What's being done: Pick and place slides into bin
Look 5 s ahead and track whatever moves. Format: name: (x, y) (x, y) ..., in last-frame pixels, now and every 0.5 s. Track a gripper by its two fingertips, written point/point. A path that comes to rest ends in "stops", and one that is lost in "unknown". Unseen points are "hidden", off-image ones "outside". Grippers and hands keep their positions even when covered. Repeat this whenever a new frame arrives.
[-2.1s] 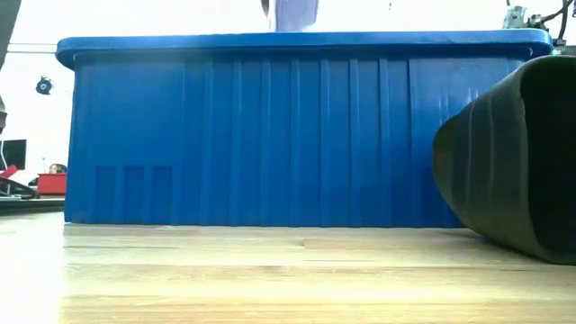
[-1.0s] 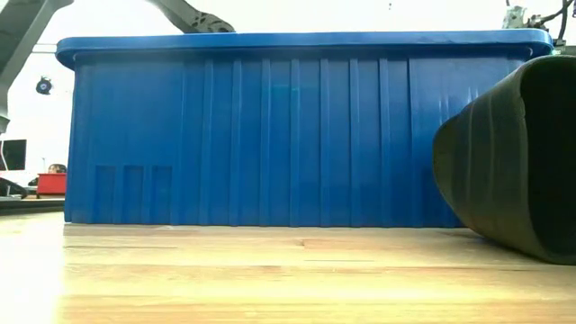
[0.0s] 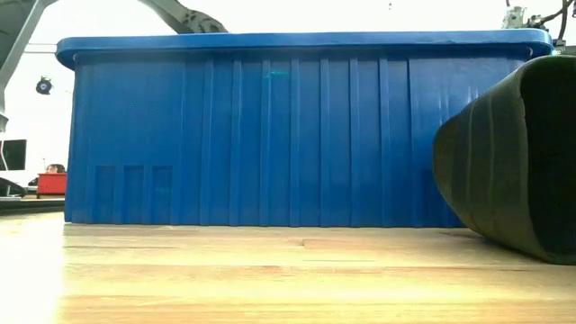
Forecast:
black slide sandal: (515, 160) (515, 160) (515, 160) (515, 160) (515, 160) (515, 160) (515, 160) (517, 162) (522, 157) (527, 139) (531, 124)
left gripper: (254, 110)/(302, 106) outside outside outside (493, 5)/(540, 0) (443, 68)/(519, 42) (446, 106)/(555, 66) (456, 148)/(562, 125) (460, 161)/(541, 144) (475, 146)/(530, 134) (486, 133)/(522, 126)

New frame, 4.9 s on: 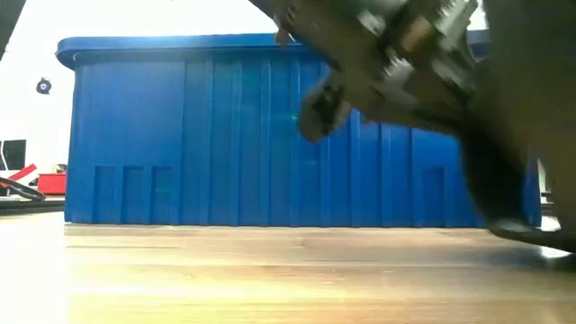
black slide sandal: (531, 124) hidden (328, 18) hidden hidden hidden hidden (367, 16) (368, 17) (355, 15) (376, 14)
left gripper: (486, 133)/(522, 126) outside (306, 29)/(337, 20) (321, 50)/(347, 44) (345, 79)/(364, 76) (350, 72)/(370, 68) (360, 51)/(377, 47) (353, 29)/(365, 21) (348, 23)/(364, 12) (354, 16)/(366, 6) (360, 7)/(373, 2)
right gripper: (450, 72)/(459, 76) (450, 72)/(459, 76) (450, 72)/(459, 76) (450, 72)/(459, 76) (450, 72)/(459, 76) (451, 71)/(459, 70) (452, 63)/(459, 40) (444, 35)/(450, 9) (429, 15)/(429, 0) (405, 15)/(405, 0) (412, 11)/(410, 0)

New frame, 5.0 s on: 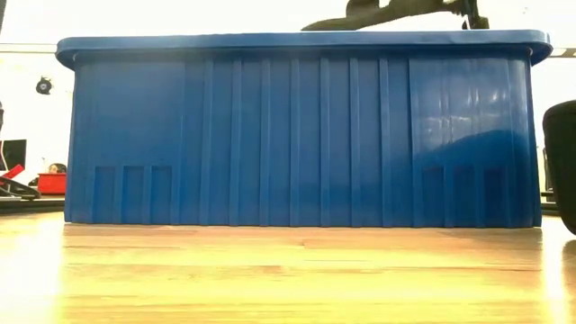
black slide sandal: (376, 14) hidden hidden (339, 6) (329, 13) (318, 21) (319, 23) (332, 19) (335, 16) stops
left gripper: (360, 7)/(373, 2) outside outside outside outside outside (309, 18)/(319, 13) (317, 15)/(328, 8) (324, 12)/(335, 6) (330, 8)/(340, 3) (331, 9)/(341, 3)
right gripper: (412, 11)/(410, 0) outside outside (380, 2)/(380, 0) (386, 1)/(388, 0) (392, 1)/(396, 0) (396, 0)/(401, 0) outside outside (385, 0)/(389, 0) (375, 5)/(379, 0)

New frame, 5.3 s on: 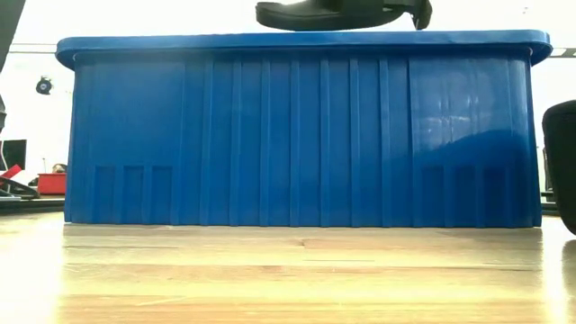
black slide sandal: (336, 13) (333, 12) (330, 9) (326, 28) (318, 20) (332, 18) (351, 17) (325, 17) (324, 18) (342, 22) (343, 26)
left gripper: (331, 11)/(341, 5) (328, 9)/(338, 3) outside outside outside outside outside (281, 14)/(315, 11) (298, 20)/(334, 18) (318, 28)/(358, 25) (314, 26)/(367, 24)
right gripper: (367, 8)/(371, 0) (367, 2)/(369, 0) (364, 5)/(366, 4) (358, 31)/(362, 23) (347, 30)/(352, 22) (353, 29)/(359, 19) (365, 29)/(370, 18) (371, 31)/(373, 20) outside outside outside

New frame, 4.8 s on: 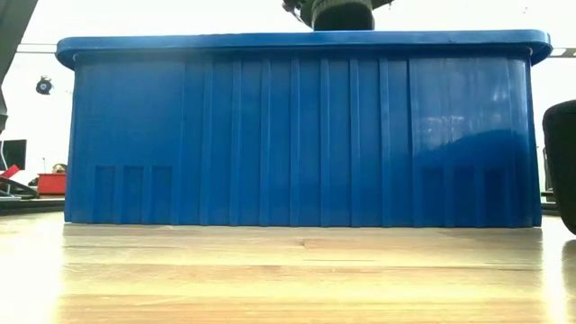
black slide sandal: (343, 24) (343, 29) (359, 20) (361, 18) hidden hidden hidden hidden hidden hidden hidden
left gripper: (319, 30)/(364, 25) (307, 22)/(372, 22) (335, 23)/(385, 18) (353, 18)/(392, 14) outside outside outside outside outside outside outside
right gripper: outside outside outside outside (363, 84)/(381, 90) (360, 98)/(380, 102) (358, 111)/(379, 115) (338, 114)/(362, 119) (320, 93)/(347, 99) outside outside

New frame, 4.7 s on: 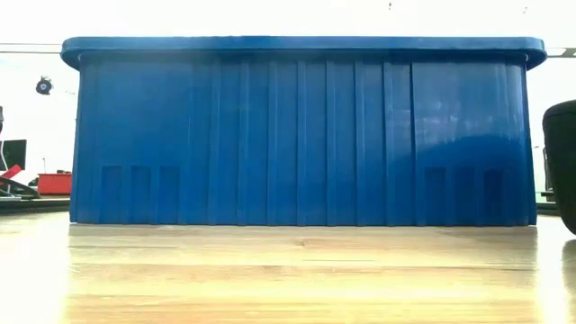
black slide sandal: (563, 165) (563, 165) (563, 165) (563, 165) (562, 165) (547, 159) (528, 172) (511, 202) (511, 202) (510, 196) (510, 190)

